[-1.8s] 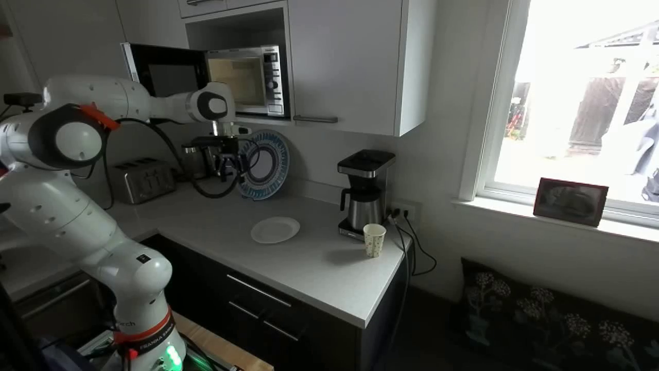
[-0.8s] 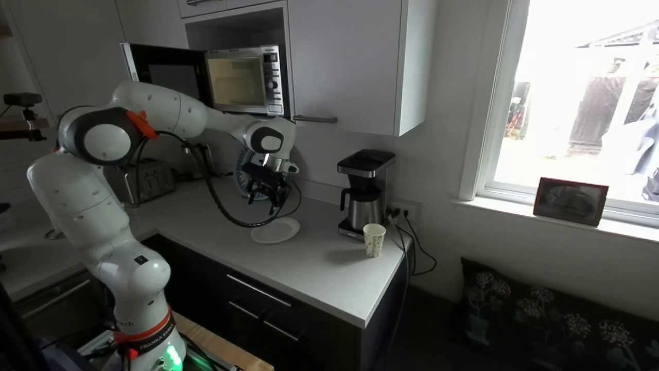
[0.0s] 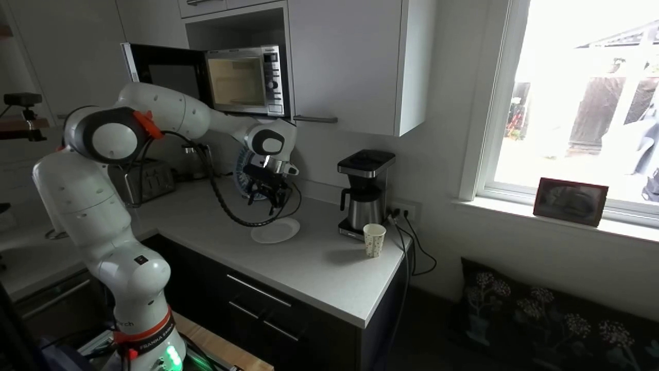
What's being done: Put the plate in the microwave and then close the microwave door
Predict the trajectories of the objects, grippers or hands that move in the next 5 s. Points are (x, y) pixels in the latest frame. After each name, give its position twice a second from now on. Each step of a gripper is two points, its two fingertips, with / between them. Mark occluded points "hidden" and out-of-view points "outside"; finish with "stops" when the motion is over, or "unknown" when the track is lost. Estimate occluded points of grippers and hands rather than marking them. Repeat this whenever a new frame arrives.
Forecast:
white plate: (275, 230) (275, 230) (275, 230) (275, 230) (275, 230) (275, 230) (271, 225) (266, 219) (260, 209) (258, 201) (251, 187)
gripper: (270, 216)/(251, 207) (285, 229)/(268, 220) (291, 238)/(276, 227) (293, 241)/(279, 228) (292, 242)/(283, 233) (289, 239)/(288, 238) (287, 230)/(287, 230) (279, 224)/(279, 224) (273, 214)/(273, 214) (273, 208)/(272, 208) (265, 190)/(265, 190)

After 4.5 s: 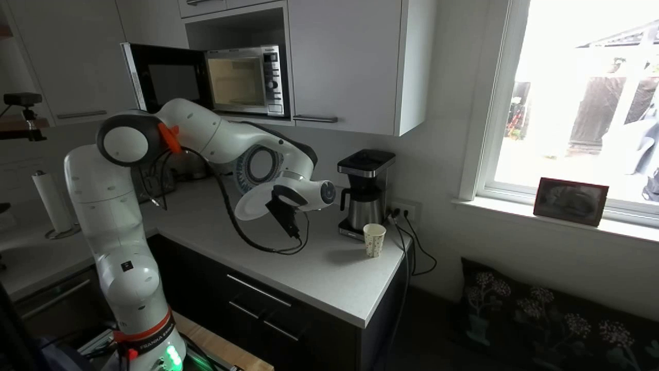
white plate: (257, 201) (250, 186) (243, 172) (233, 157) (217, 143) (207, 133) (200, 124) (203, 113) (211, 104) (212, 100) (215, 99)
gripper: (272, 207)/(272, 207) (264, 189)/(264, 189) (255, 168)/(255, 168) (252, 167)/(252, 167) (238, 152)/(238, 152) (221, 132)/(221, 131) (220, 131)/(220, 130) (223, 121)/(223, 121) (227, 111)/(227, 110) (228, 107)/(228, 107) (230, 105)/(230, 105)

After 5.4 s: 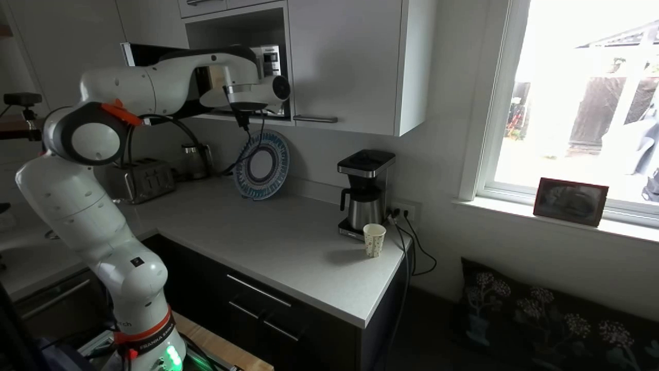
white plate: (223, 97) (227, 96) (234, 97) (233, 97) (233, 98) hidden hidden hidden hidden hidden (235, 105)
gripper: (237, 103)/(237, 103) (239, 103)/(239, 102) (246, 105)/(245, 105) (246, 105)/(246, 105) (247, 104)/(247, 103) (246, 102)/(246, 101) (249, 102)/(249, 102) (251, 100)/(251, 99) (250, 101)/(249, 89) (250, 102)/(246, 82) (244, 105)/(236, 85)

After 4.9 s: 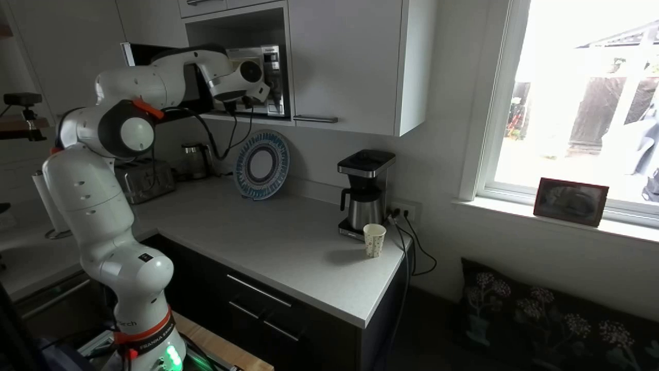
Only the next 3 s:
gripper: (245, 104)/(237, 85) (244, 110)/(230, 93) (243, 108)/(227, 92) (243, 109)/(225, 95) (232, 96)/(209, 87) (215, 71)/(188, 69) (197, 53)/(170, 52)

